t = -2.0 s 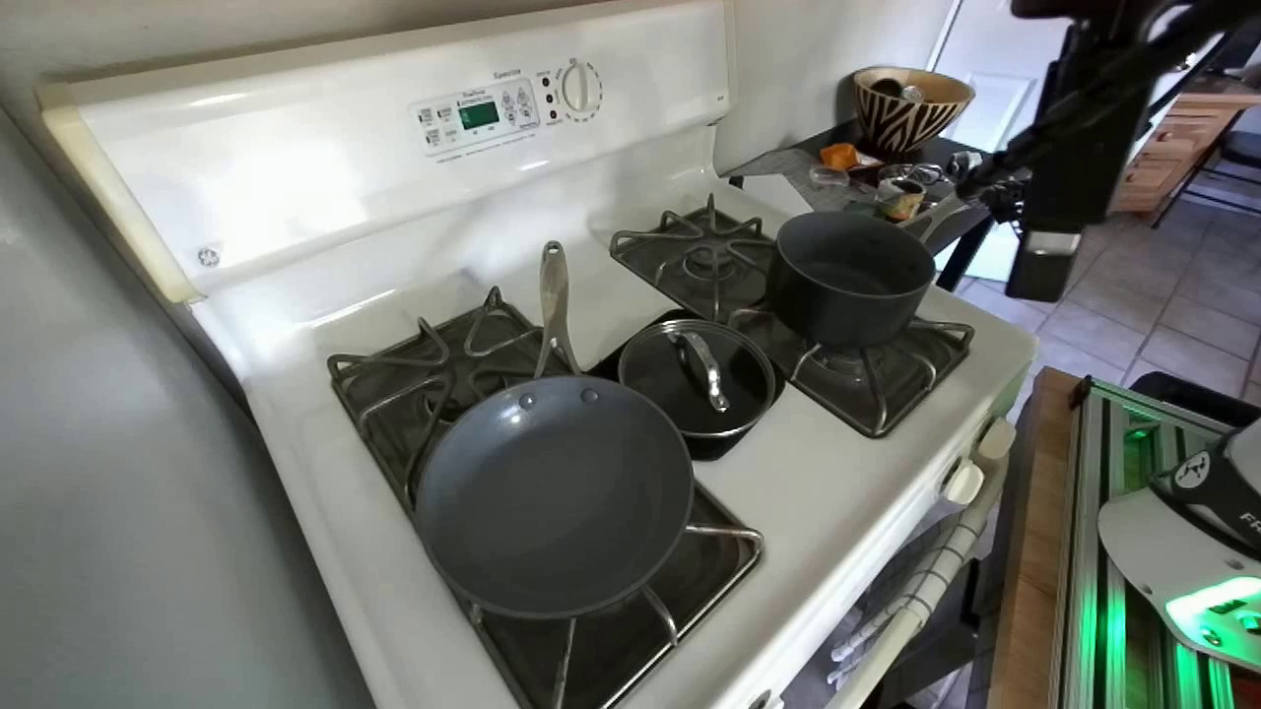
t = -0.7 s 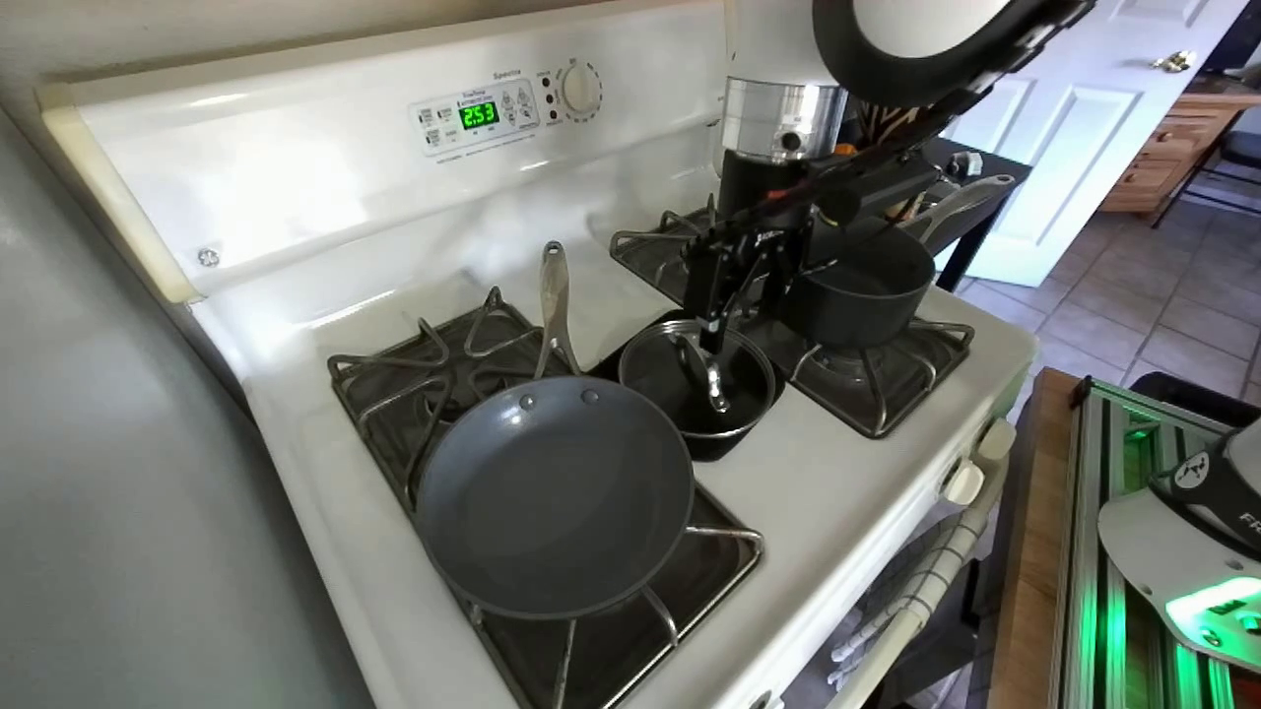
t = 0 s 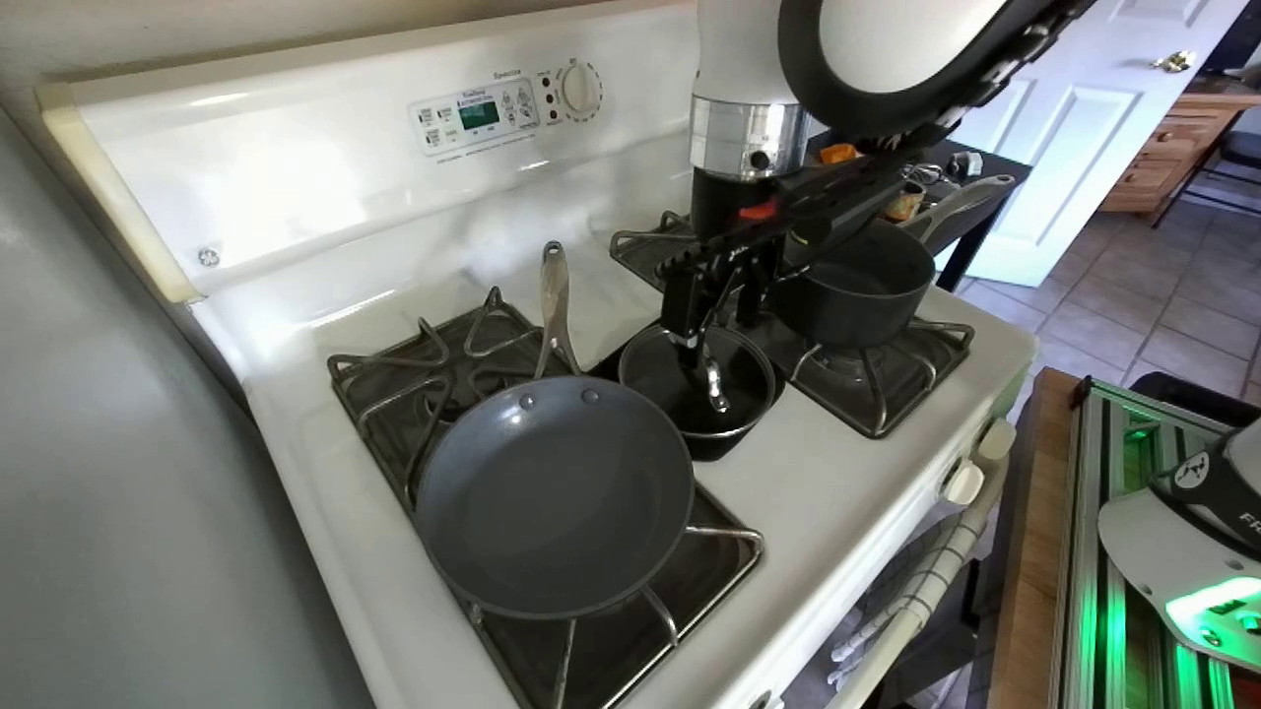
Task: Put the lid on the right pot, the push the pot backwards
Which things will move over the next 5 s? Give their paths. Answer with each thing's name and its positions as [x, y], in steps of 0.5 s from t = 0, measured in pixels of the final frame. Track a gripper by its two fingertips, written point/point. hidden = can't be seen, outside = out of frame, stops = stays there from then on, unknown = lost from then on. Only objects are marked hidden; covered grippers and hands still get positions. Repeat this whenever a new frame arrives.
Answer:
gripper: [743, 326]/[694, 363] [733, 327]/[685, 372] [713, 339]/[678, 371] [700, 348]/[676, 368] [694, 357]/[687, 363] [692, 358]/[687, 362] [689, 346]/[684, 351] [703, 338]/[675, 364] [709, 326]/[670, 373] [699, 337]/[665, 379] [680, 351]/[663, 369]

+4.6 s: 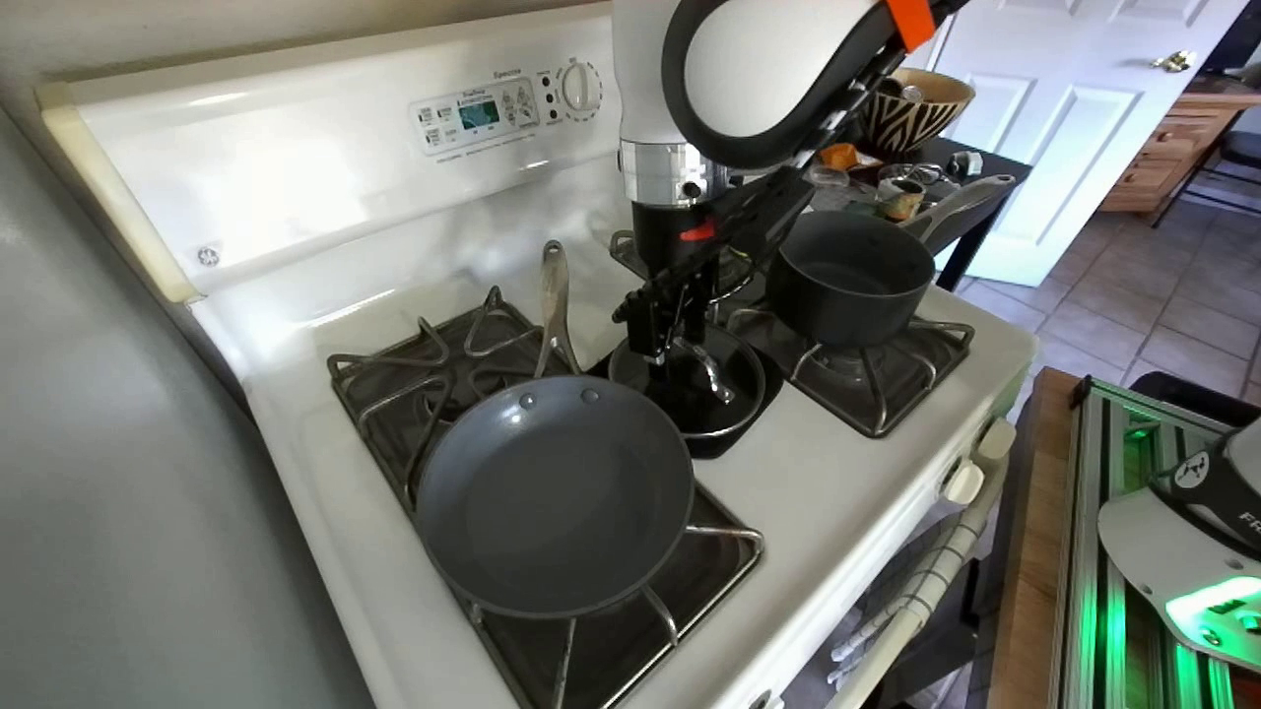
gripper: [694, 342]/[663, 378] [678, 352]/[662, 368] [665, 356]/[661, 360] [665, 356]/[660, 360] [673, 356]/[665, 364] [672, 359]/[669, 362] [672, 358]/[668, 361] [672, 350]/[668, 352] [673, 348]/[669, 350] [676, 355]/[673, 358] [677, 364]/[674, 366]

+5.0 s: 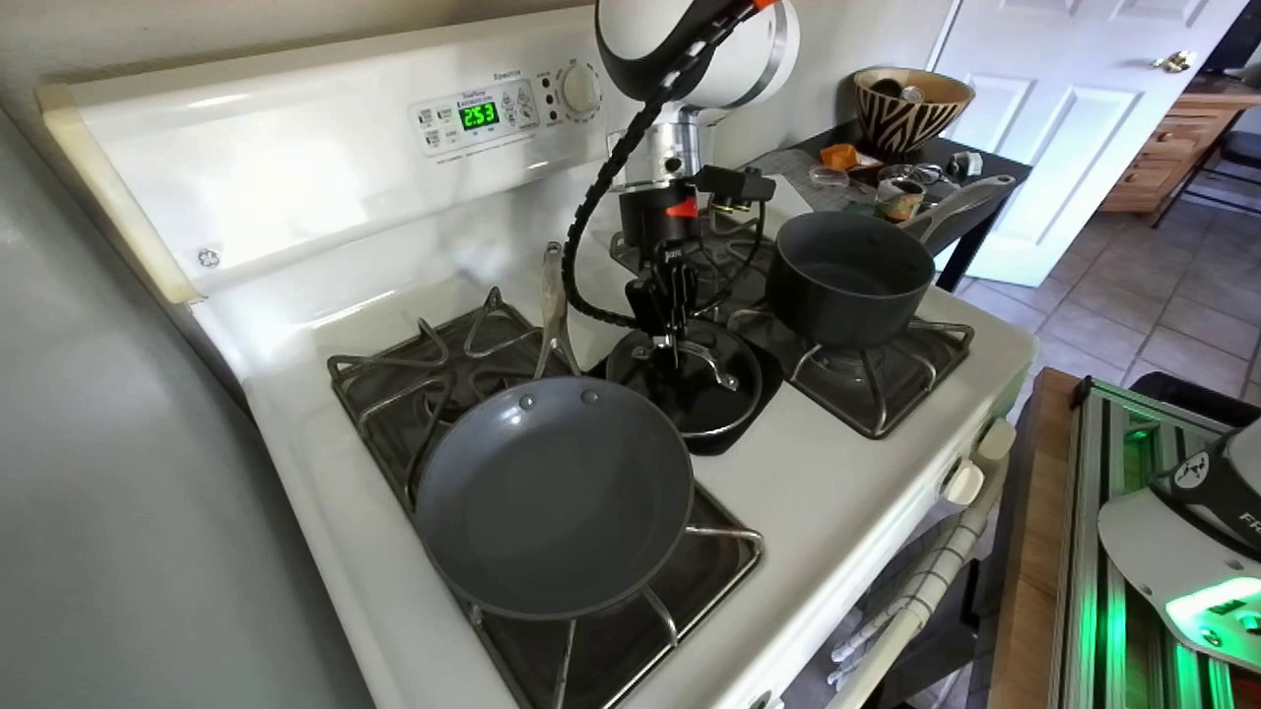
glass lid with metal handle: [684, 376] [682, 372] [682, 372] [684, 369] [686, 347] [691, 324] [709, 276] [753, 235] [822, 231] [848, 236] [861, 241]
gripper: [677, 364]/[674, 366] [673, 369]/[671, 371] [672, 370]/[672, 370] [675, 366]/[675, 366] [680, 340]/[680, 340] [685, 315]/[685, 316] [699, 266]/[699, 266] [749, 224]/[749, 224] [817, 216]/[817, 216] [858, 226]/[858, 226] [858, 232]/[858, 232]

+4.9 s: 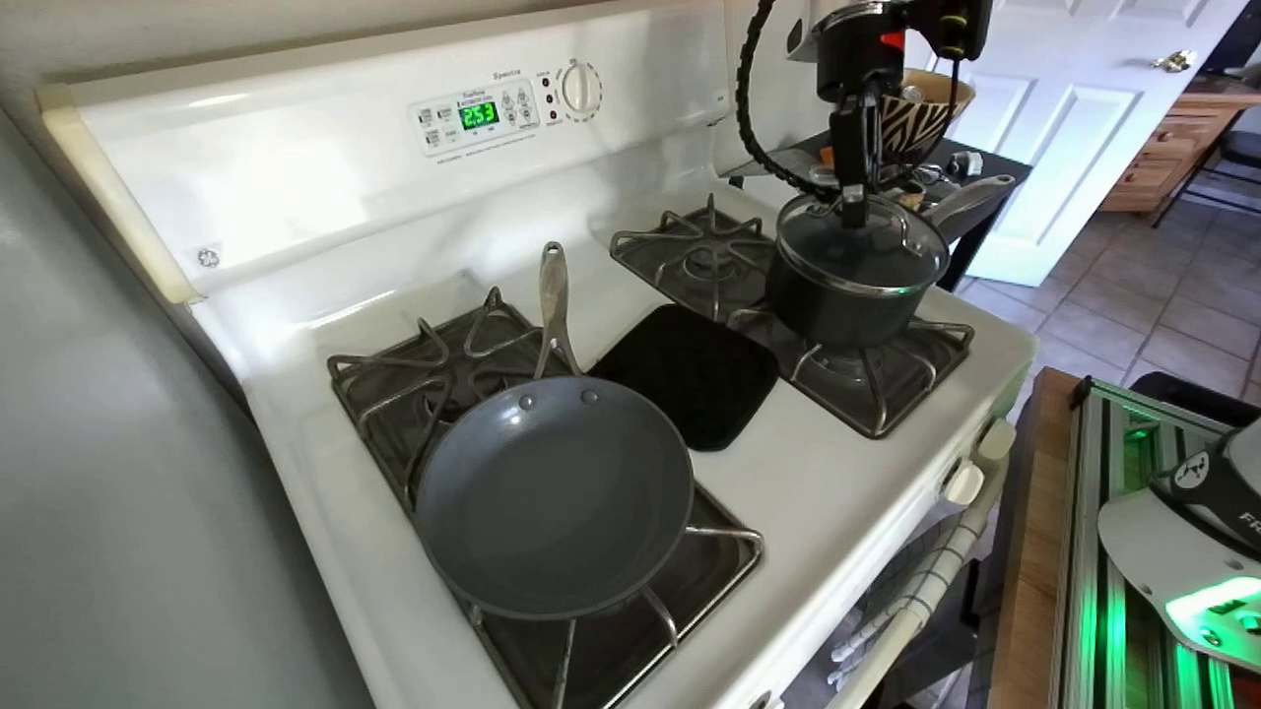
gripper: [858, 230]/[858, 230] [861, 237]/[860, 237] [860, 237]/[860, 237] [856, 237]/[855, 236] [858, 231]/[858, 231] [850, 235]/[850, 234] [850, 237]/[850, 237] [850, 224]/[841, 219] [866, 148]/[858, 136] [901, 91]/[904, 101] [900, 90]/[915, 103]

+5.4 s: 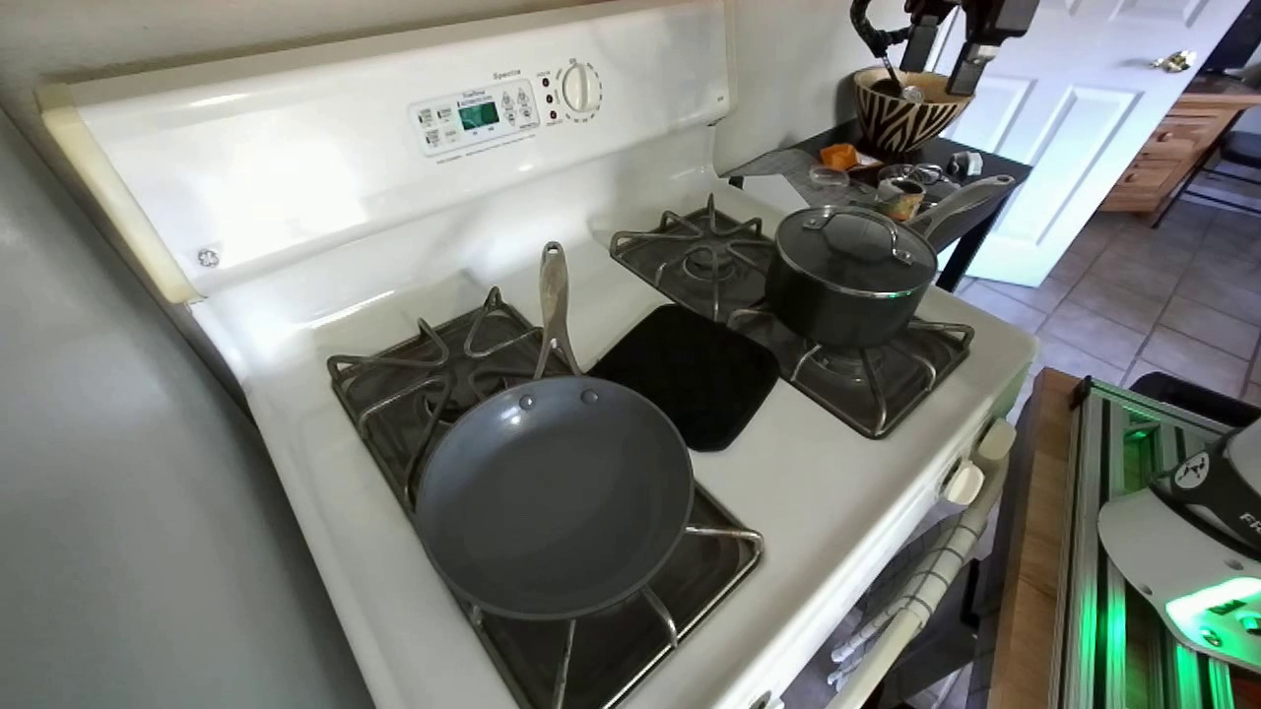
glass lid with metal handle: [855, 246] [855, 246] [855, 246] [855, 246] [855, 246] [855, 246] [855, 246] [848, 245] [839, 242] [810, 228] [784, 215]
dark saucepan with long metal handle: [853, 276] [853, 276] [853, 276] [853, 276] [853, 276] [853, 276] [853, 276] [847, 273] [839, 270] [810, 257] [784, 243]
gripper: [912, 72]/[957, 95] [912, 120]/[977, 158] [909, 143]/[974, 183] [921, 167]/[981, 205] [922, 203]/[969, 231] [913, 208]/[961, 239] [917, 220]/[940, 236] [920, 221]/[933, 231] [919, 221]/[932, 229] [895, 210]/[906, 219] [873, 201]/[882, 210]

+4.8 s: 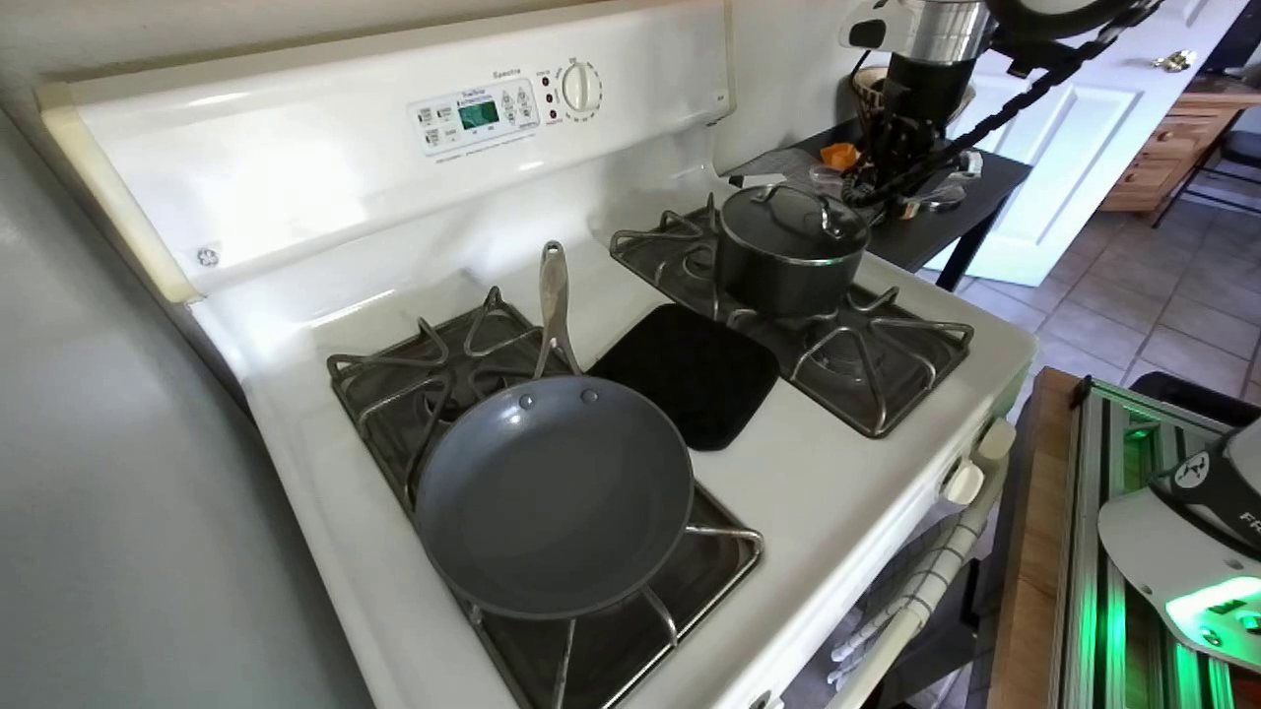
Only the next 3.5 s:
glass lid with metal handle: [794, 221] [769, 206] [743, 195] stops
dark saucepan with long metal handle: [794, 248] [769, 236] [745, 225] stops
gripper: [881, 205]/[891, 214] [858, 192]/[867, 201] [833, 177]/[841, 186] [821, 161]/[828, 170] [814, 148]/[825, 163] [792, 79]/[824, 118] [794, 27]/[828, 68] [799, 11]/[818, 50]

